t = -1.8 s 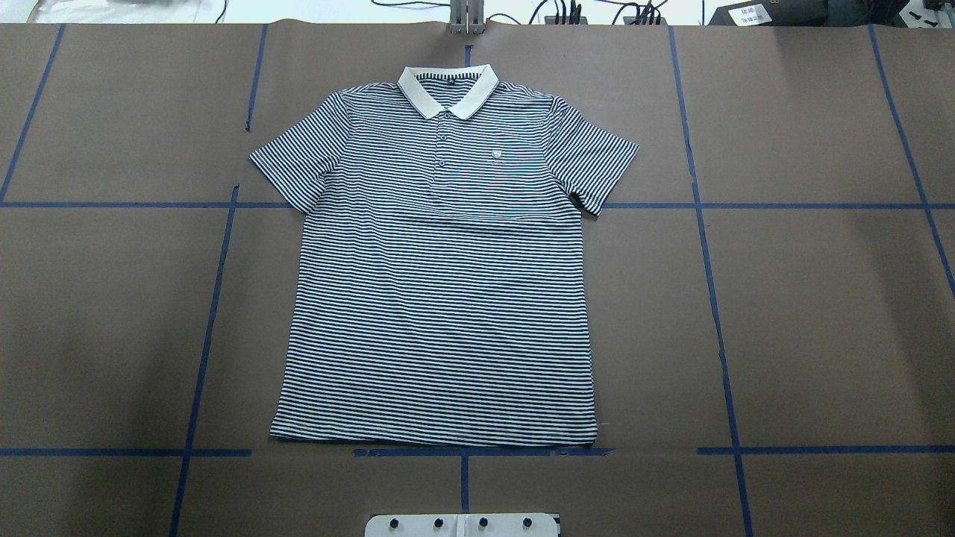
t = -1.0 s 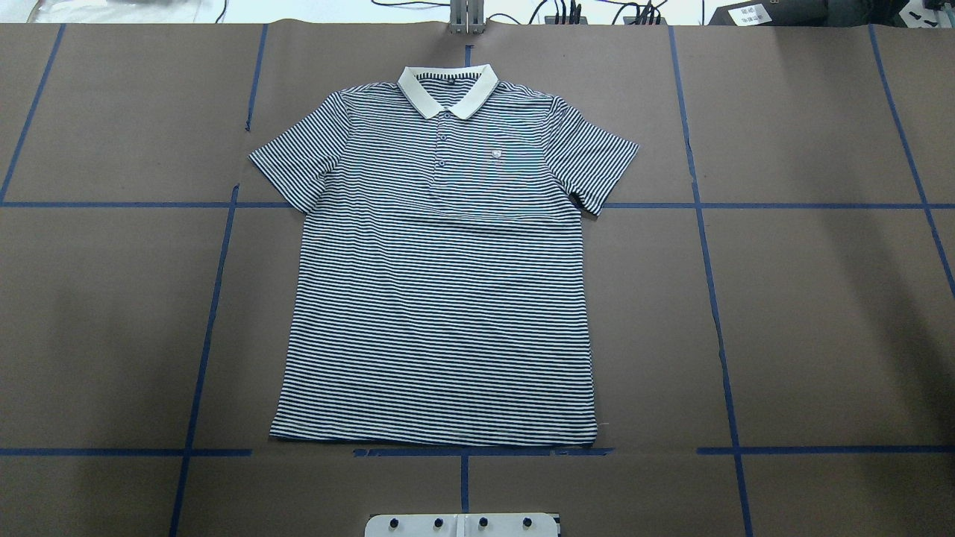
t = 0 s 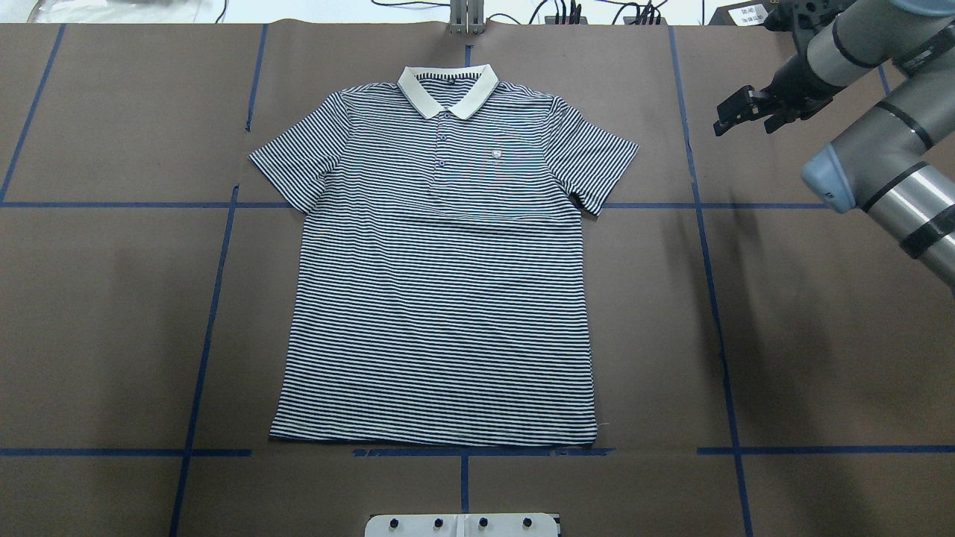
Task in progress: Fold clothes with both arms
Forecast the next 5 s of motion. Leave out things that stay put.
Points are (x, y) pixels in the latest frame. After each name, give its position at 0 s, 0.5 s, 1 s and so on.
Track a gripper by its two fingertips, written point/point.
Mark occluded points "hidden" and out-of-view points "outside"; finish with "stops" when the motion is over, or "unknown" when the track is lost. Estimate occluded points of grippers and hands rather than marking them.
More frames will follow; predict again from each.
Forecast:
robot's right gripper: (718, 133)/(765, 130) (670, 151)/(718, 147) (629, 148)/(676, 142) (613, 148)/(660, 142) (612, 156)/(656, 150) (616, 157)/(644, 153) (621, 150)/(621, 150) (572, 140)/(572, 140) (516, 141)/(516, 141) (497, 129)/(497, 129) (480, 130)/(494, 127)

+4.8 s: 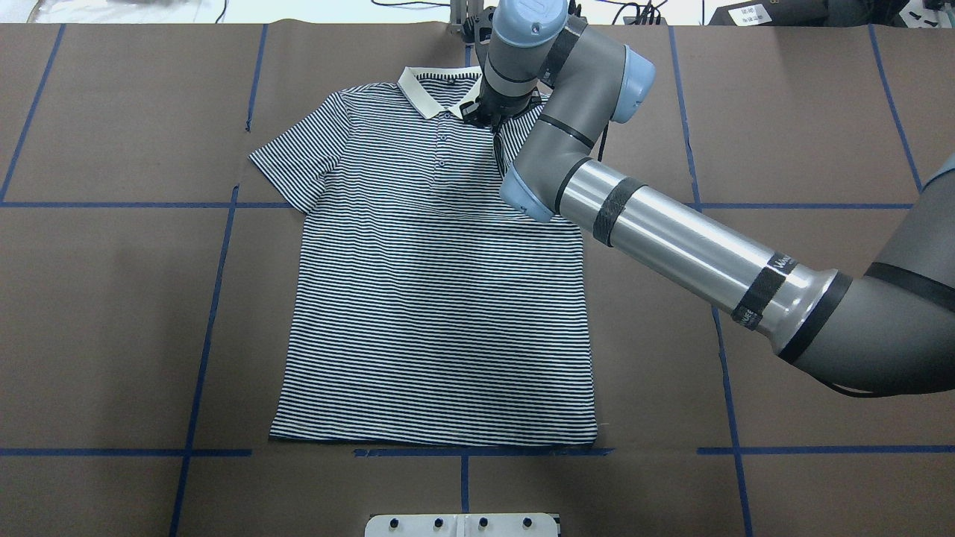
robot's left gripper: outside outside/(3, 102) (137, 131)/(191, 126) (226, 144)/(275, 134) (240, 154)/(288, 146) (243, 160)/(288, 153) (243, 159)/(282, 154) (256, 158)/(273, 155) (267, 134)/(268, 134) (332, 123)/(333, 123) (389, 129)/(390, 129)
robot's right gripper: (491, 129)/(494, 128) (471, 139)/(514, 134) (516, 150)/(574, 147) (544, 155)/(603, 153) (544, 156)/(603, 153) (544, 156)/(603, 154) (544, 156)/(603, 153) (544, 158)/(603, 155) stops

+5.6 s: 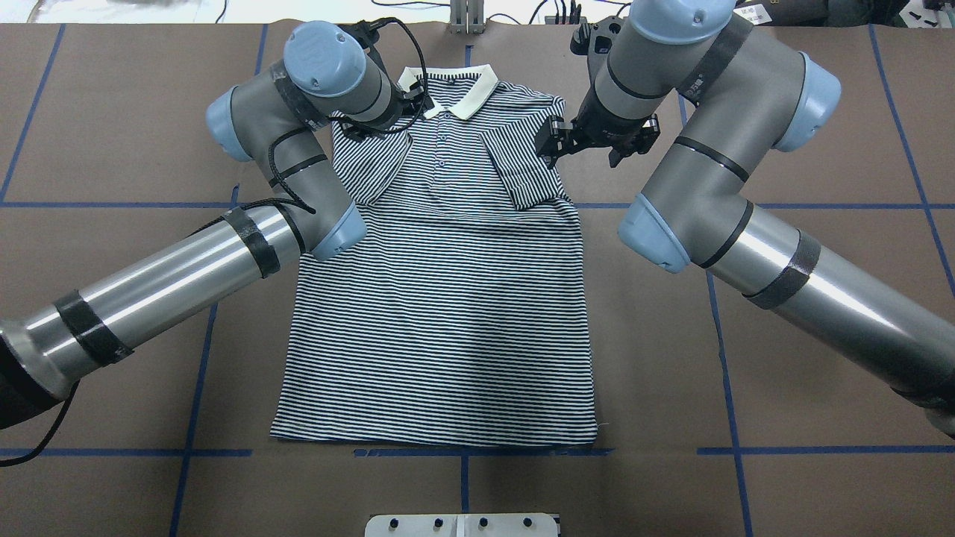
robot's left gripper: (384, 133)/(420, 117) (343, 150)/(392, 134) (250, 181)/(307, 175) (199, 196)/(258, 195) (197, 197)/(256, 196) (197, 197)/(256, 196) (197, 195)/(256, 194) (197, 194)/(256, 193) (196, 193)/(255, 192) (198, 193)/(257, 191) (182, 226)/(241, 216)
robot's right gripper: (550, 165)/(607, 163) (550, 194)/(608, 197) (559, 293)/(620, 298) (561, 371)/(622, 377) (563, 408)/(623, 411) (564, 421)/(623, 423) (562, 427)/(621, 428) (566, 429)/(616, 430) (581, 429)/(599, 429) (586, 429)/(587, 429) (579, 426)/(580, 426)

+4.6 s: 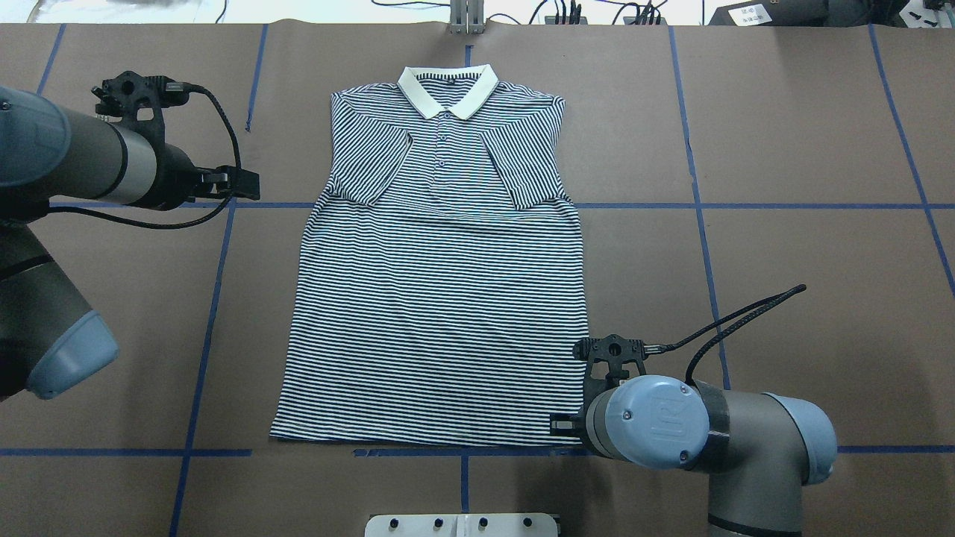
striped polo shirt: (440, 267) (440, 267) (440, 267) (440, 267) (440, 267) (440, 267) (440, 267) (440, 267) (441, 269) (448, 289) (456, 324)
robot's left gripper: (197, 195)/(256, 193) (182, 256)/(241, 242) (222, 366)/(277, 341) (254, 416)/(308, 390) (256, 431)/(309, 405) (255, 432)/(306, 408) (271, 427)/(303, 412) (289, 421)/(300, 416) (296, 417)/(297, 417) (302, 430)/(304, 429) (300, 479)/(301, 478)
robot's right gripper: (585, 428)/(585, 428) (578, 425)/(579, 425) (576, 417)/(577, 417) (576, 413)/(577, 413) (575, 413)/(575, 413) (575, 414)/(575, 414) (574, 414)/(575, 414) (575, 413)/(575, 413) (576, 415)/(577, 415) (593, 435)/(594, 435) (633, 469)/(634, 469)

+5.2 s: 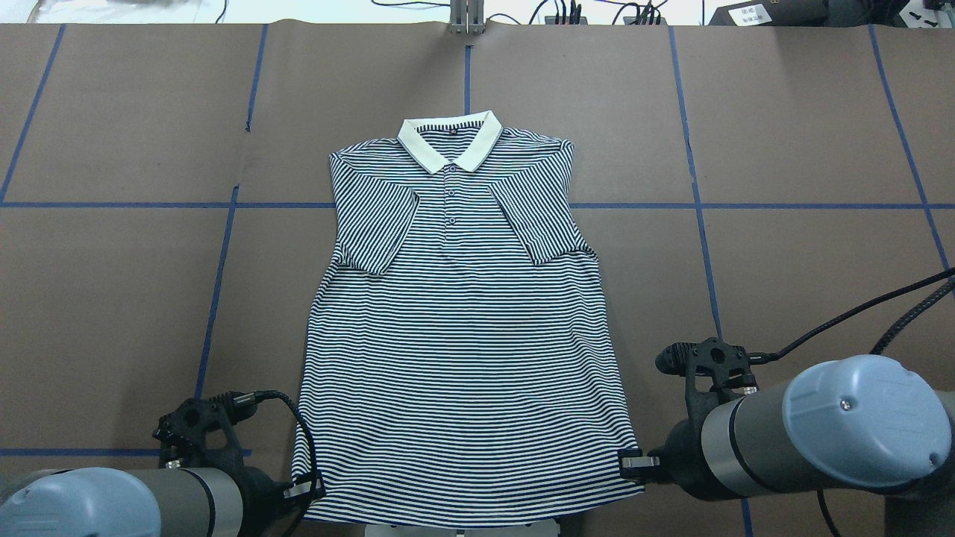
striped polo shirt: (458, 339) (458, 295) (458, 252) (453, 234) (451, 222) (453, 212) stops
robot's left gripper: (304, 493)/(306, 493) (312, 419)/(314, 418) (295, 294)/(297, 294) (296, 203)/(297, 203) (307, 166)/(308, 165) (307, 151)/(308, 150) (315, 145)/(316, 144) (317, 143)/(325, 141) (282, 142)/(331, 129) stops
robot's right gripper: (635, 471)/(636, 471) (608, 372)/(608, 372) (615, 249)/(616, 248) (594, 176)/(595, 176) (571, 129)/(572, 129) (573, 98)/(574, 98) (565, 99)/(566, 99) (560, 111)/(566, 111) (550, 135)/(593, 137) (560, 204)/(609, 214) (562, 243)/(609, 252)

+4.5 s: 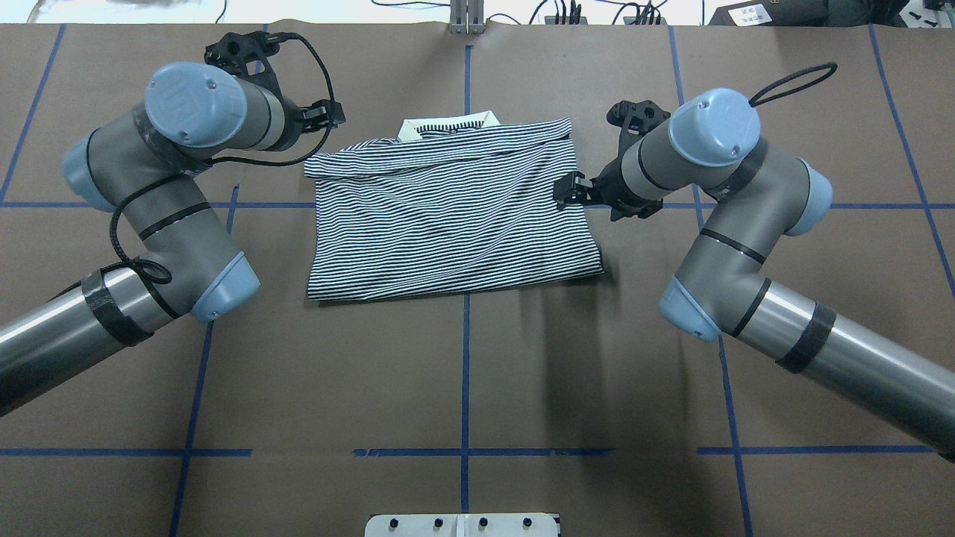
striped polo shirt: (452, 213) (452, 213) (452, 214) (458, 223) (507, 277) (548, 344) (559, 369) stops
robot's left gripper: (280, 137)/(332, 123) (280, 137)/(333, 122) (279, 137)/(333, 122) (280, 136)/(334, 121) (283, 137)/(336, 121) (295, 151)/(348, 134) (326, 195)/(378, 179) (373, 332)/(425, 308) (379, 385)/(427, 361) (384, 373)/(408, 360) (386, 340)/(387, 339)
robot's right gripper: (560, 205)/(609, 214) (562, 243)/(609, 252) (573, 259)/(587, 261) (585, 280)/(586, 280) (626, 371)/(627, 371) (650, 462)/(651, 462) (653, 500)/(665, 499) (622, 447)/(675, 446) (614, 400)/(670, 403) (611, 393)/(666, 397) (611, 392)/(666, 396)

